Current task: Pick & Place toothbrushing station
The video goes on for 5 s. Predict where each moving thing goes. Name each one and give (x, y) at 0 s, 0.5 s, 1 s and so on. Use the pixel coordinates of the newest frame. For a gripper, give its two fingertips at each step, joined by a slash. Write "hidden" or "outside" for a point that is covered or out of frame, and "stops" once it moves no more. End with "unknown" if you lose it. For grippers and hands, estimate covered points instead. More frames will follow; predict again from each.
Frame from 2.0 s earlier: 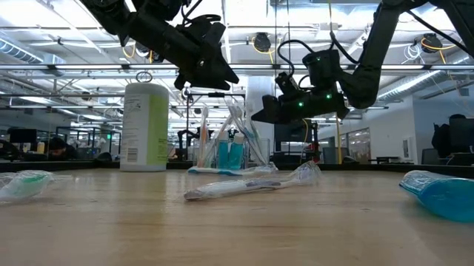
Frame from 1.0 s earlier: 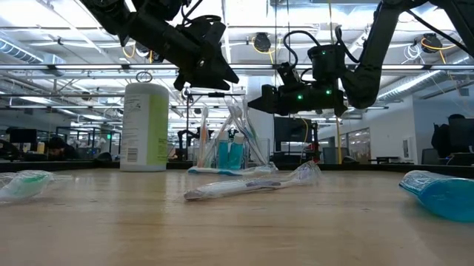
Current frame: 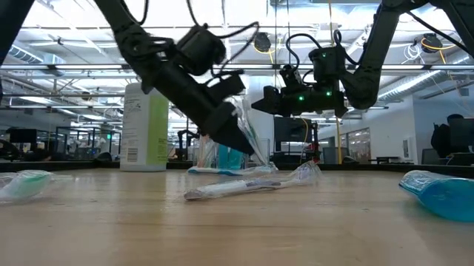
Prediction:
wrapped blue toothbrush: (233, 171) (234, 171) (223, 154) (216, 90) (214, 98) (213, 116) (212, 125) (210, 131) (208, 134) (209, 135) (213, 133)
robot's left gripper: (250, 149)/(253, 151) (244, 173)/(246, 177) (239, 166)/(239, 166) (229, 72)/(229, 72) (213, 72)/(213, 72) (223, 98)/(223, 98) (219, 93)/(219, 93) (209, 108)/(209, 108) (208, 114)/(208, 115) (207, 119)/(212, 122) (217, 105)/(224, 109)
robot's right gripper: (255, 106)/(259, 106) (255, 106)/(259, 106) (255, 106)/(259, 107) (255, 110)/(259, 110) (255, 111)/(259, 112) (255, 111)/(259, 112) (255, 111)/(259, 112) (255, 111)/(259, 112) (255, 111)/(259, 112) (255, 113)/(259, 113) (255, 117)/(259, 117)

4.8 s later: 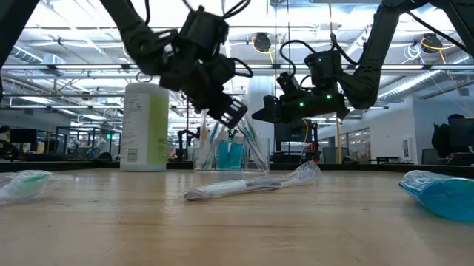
wrapped gray and white toothbrush: (253, 184) (253, 184) (254, 184) (253, 183) (241, 176) (220, 125) (217, 85) (220, 51) (222, 32) (224, 35) (225, 37)
robot's left gripper: (217, 107)/(223, 111) (245, 113)/(251, 110) (278, 130)/(282, 124) (286, 184)/(291, 180) (275, 185)/(276, 185) (249, 128)/(249, 128) (224, 45)/(224, 45) (233, 37)/(233, 37) (244, 24)/(244, 23) (247, 25)/(248, 25) (250, 19)/(250, 18)
robot's right gripper: (255, 115)/(259, 116) (255, 115)/(259, 115) (273, 112)/(275, 112) (274, 118)/(276, 119) (269, 114)/(271, 114) (267, 110)/(268, 110) (259, 92)/(259, 94) (248, 45)/(247, 51) (247, 15)/(245, 24) (246, 15)/(245, 22) (246, 15)/(245, 19)

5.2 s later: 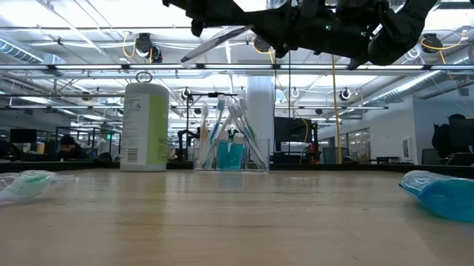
wrapped gray and white toothbrush: (225, 35) (225, 38) (272, 61) (261, 78) (269, 90) (270, 86) (265, 110) (260, 130) (257, 131) stops
robot's left gripper: (249, 22)/(249, 21) (248, 24)/(249, 22) (245, 29)/(246, 28) (226, 40)/(227, 40) (217, 34)/(218, 34) (221, 30)/(223, 29) (221, 32)/(222, 31) (220, 35)/(221, 34) (203, 55)/(204, 54) (150, 90)/(156, 79) (29, 149)/(46, 141)
robot's right gripper: (246, 16)/(245, 20) (245, 20)/(245, 23) (244, 27)/(244, 30) (243, 42)/(243, 44) (250, 67)/(250, 67) (260, 60)/(260, 60) (252, 96)/(252, 97) (249, 108)/(251, 109) (254, 94)/(260, 94) (260, 76)/(265, 76) (260, 77)/(265, 77)

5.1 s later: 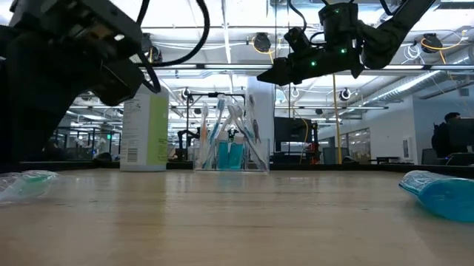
wrapped green toothbrush: (19, 186) (17, 186) (15, 187) (22, 187) (94, 156) (181, 102) (197, 98) (207, 114) (207, 129) (203, 132) (202, 133)
robot's left gripper: (9, 164)/(27, 156) outside outside/(2, 202) (2, 208)/(4, 207) (133, 143)/(134, 142) (189, 66)/(189, 66) (205, 71)/(205, 71) (214, 84)/(215, 84) (216, 104)/(217, 104) (202, 113)/(207, 114) (197, 115)/(208, 119)
robot's right gripper: (260, 77)/(265, 77) (257, 74)/(262, 74) (252, 70)/(257, 69) (251, 64)/(256, 64) (251, 63)/(256, 63) (251, 64)/(256, 63) (251, 65)/(256, 63) (252, 66)/(256, 63) (252, 71)/(256, 68) (253, 76)/(257, 73) (250, 72)/(254, 71)

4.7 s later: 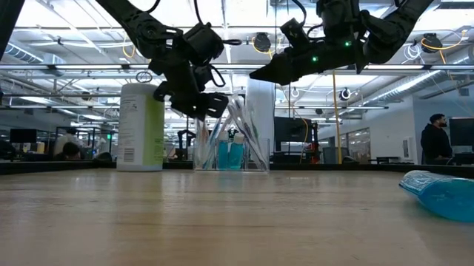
wrapped orange toothbrush: hidden hidden hidden hidden hidden hidden hidden (444, 146) (351, 102) (276, 77) (270, 115)
robot's left gripper: (197, 117)/(205, 119) (197, 103)/(208, 105) (199, 68)/(209, 67) (199, 67)/(209, 67) (199, 68)/(209, 68) stops
robot's right gripper: (253, 75)/(257, 73) (247, 63)/(250, 60) (259, 6)/(259, 7) (322, 7)/(309, 10) (471, 105)/(439, 110) outside outside (432, 128)/(432, 128) (298, 37)/(298, 36) (285, 53)/(285, 53) (278, 96)/(278, 96)

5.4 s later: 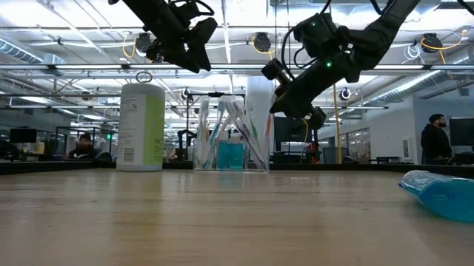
wrapped orange toothbrush: (267, 132) (263, 132) (252, 132) (247, 132) stops
robot's left gripper: (200, 71)/(211, 69) (200, 71)/(211, 69) (199, 72)/(210, 70) (200, 73)/(210, 71) (200, 73)/(211, 71) (205, 97)/(216, 96) (222, 106)/(233, 104) (213, 89)/(224, 86) (230, 67)/(239, 54) (228, 62)/(236, 49) (227, 63)/(236, 51)
robot's right gripper: (273, 110)/(273, 110) (268, 111)/(266, 109) (263, 105)/(261, 100) (256, 97)/(258, 94) (247, 91)/(249, 90) (245, 92)/(246, 92) (244, 93)/(246, 92) (254, 91)/(255, 90) (283, 64)/(283, 65) outside outside

